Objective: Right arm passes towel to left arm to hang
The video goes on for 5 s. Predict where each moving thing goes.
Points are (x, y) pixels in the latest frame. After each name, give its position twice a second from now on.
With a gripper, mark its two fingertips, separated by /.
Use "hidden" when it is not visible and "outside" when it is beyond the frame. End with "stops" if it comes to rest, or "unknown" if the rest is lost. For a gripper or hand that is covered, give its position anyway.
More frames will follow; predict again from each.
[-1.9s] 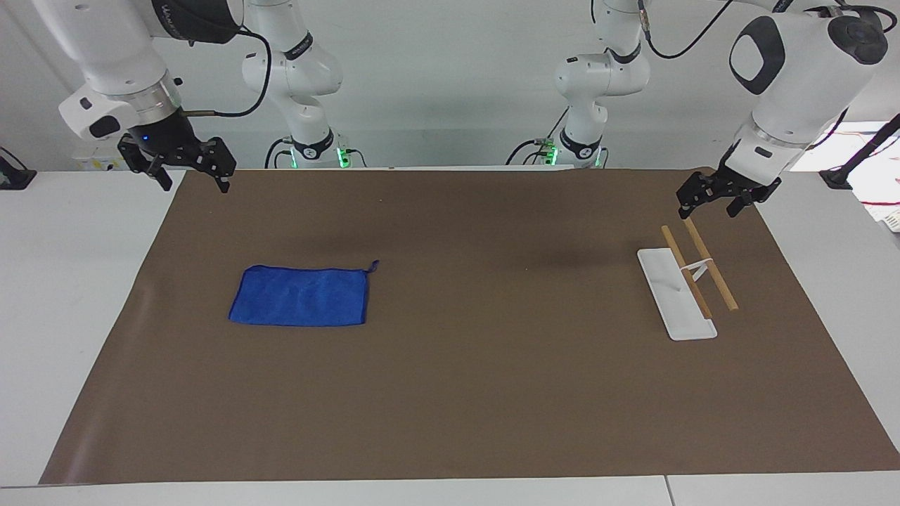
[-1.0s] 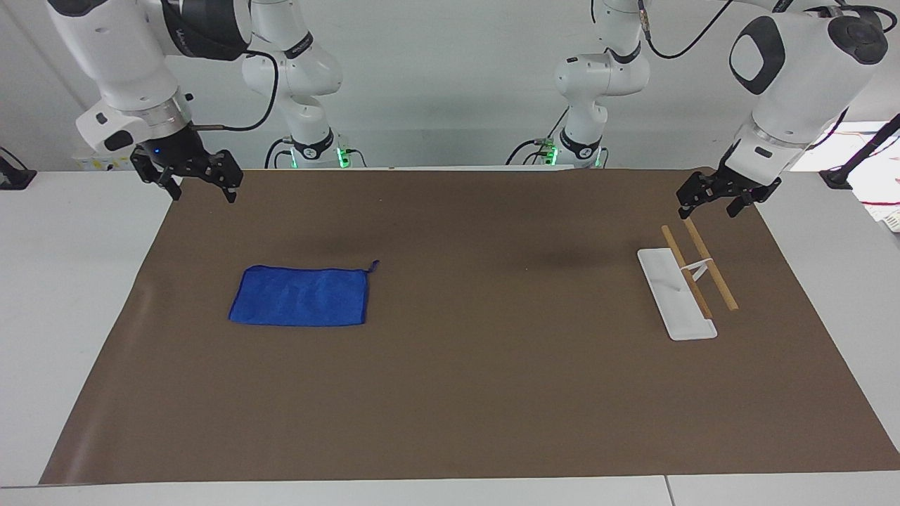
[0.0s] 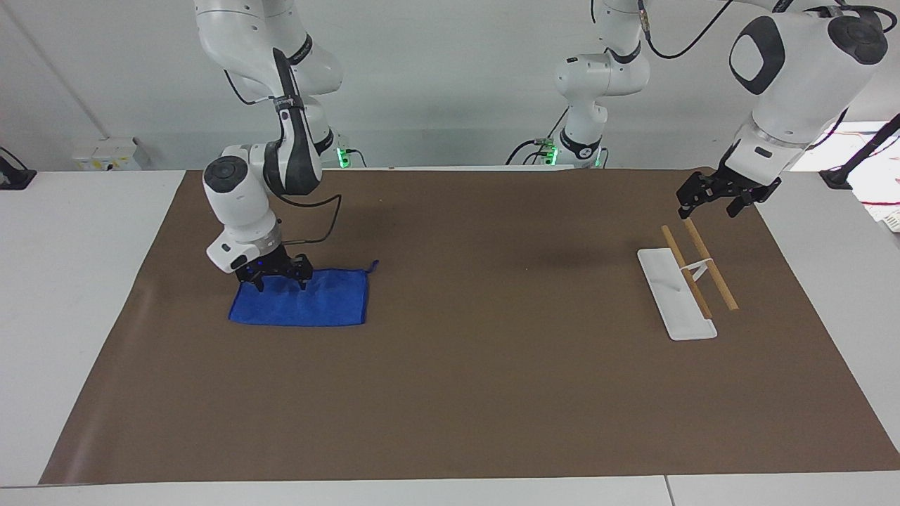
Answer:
blue towel: (301, 297) (301, 297) (301, 297) (305, 299) (326, 300) (377, 287) (470, 283) (529, 262) (557, 244) (572, 232) (572, 232)
robot's left gripper: (685, 215)/(730, 213) (685, 215)/(730, 213) (685, 215)/(730, 213) (685, 215)/(730, 213) (685, 215)/(730, 213) (685, 215)/(730, 213) (685, 215)/(730, 213) (681, 215)/(726, 213) (646, 228)/(677, 215) (623, 237)/(633, 209) (609, 243)/(600, 210)
robot's right gripper: (264, 289)/(303, 288) (268, 294)/(306, 289) (272, 292)/(303, 288) (286, 295)/(293, 294) (292, 286)/(295, 285) (359, 258)/(361, 258) (469, 262)/(471, 263) (521, 246)/(522, 247) (552, 225)/(553, 225) (571, 211)/(572, 211) (570, 213)/(571, 213)

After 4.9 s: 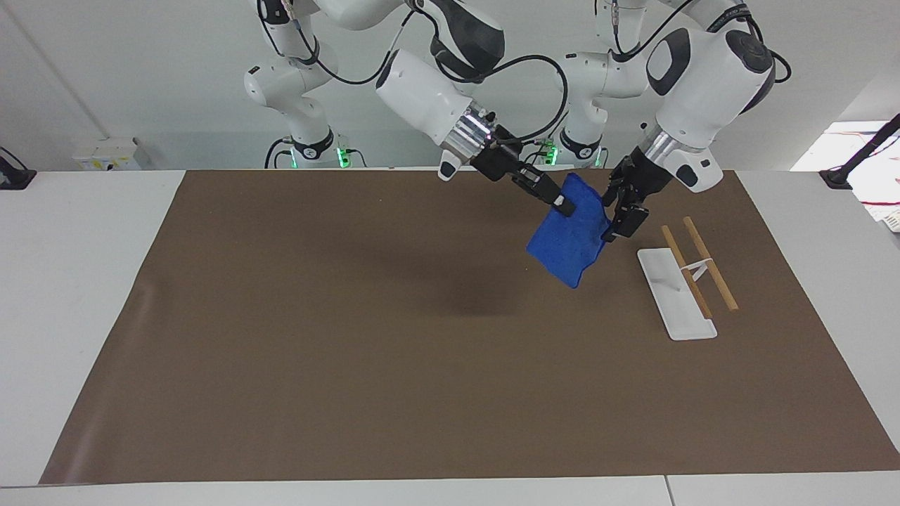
blue towel: (572, 232) (572, 233) (572, 234) (571, 235) (570, 235) (571, 246) (602, 281) (603, 275) (629, 265) (674, 257) (696, 255)
robot's left gripper: (608, 239)/(604, 207) (618, 256)/(596, 225) (616, 265)/(593, 238) (602, 264)/(594, 255) (599, 260)/(598, 260) (604, 260)/(603, 259) (623, 259)/(622, 258) (623, 256)/(623, 255) (661, 245)/(661, 244) (720, 235)/(720, 234) (760, 233)/(760, 232)
robot's right gripper: (570, 212)/(571, 213) (570, 213)/(571, 213) (570, 214)/(571, 214) (569, 215)/(571, 215) (569, 216)/(570, 217) (561, 220)/(569, 221) (478, 272)/(514, 263) (354, 304)/(398, 300) (272, 268)/(320, 268) (202, 198)/(252, 202) (185, 175)/(236, 179)

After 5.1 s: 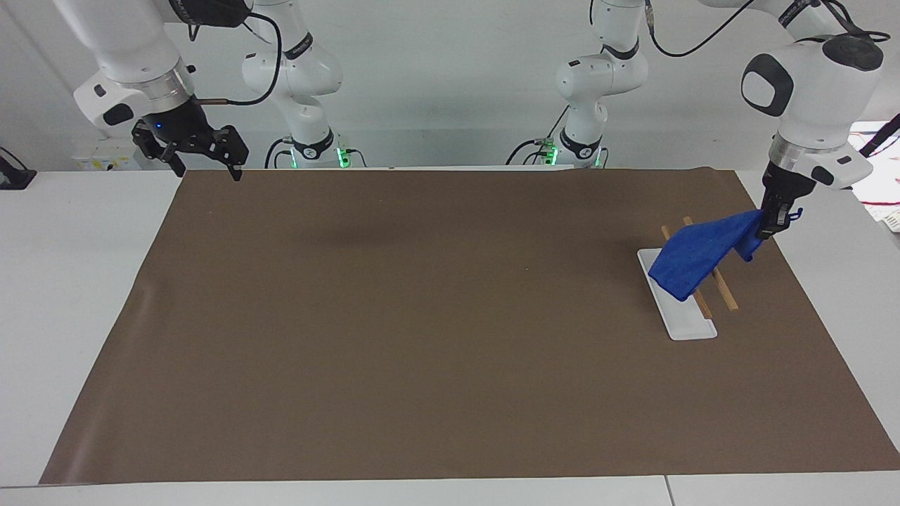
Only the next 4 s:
blue towel: (699, 254) (696, 263) (696, 269) (694, 271) stops
robot's left gripper: (764, 236)/(764, 235) (765, 265)/(765, 264) (769, 285)/(769, 284) (769, 296)/(768, 286) (767, 287)/(768, 256) (708, 286)/(726, 259) (670, 250)/(703, 233) (701, 217)/(741, 206) (694, 208)/(737, 201)

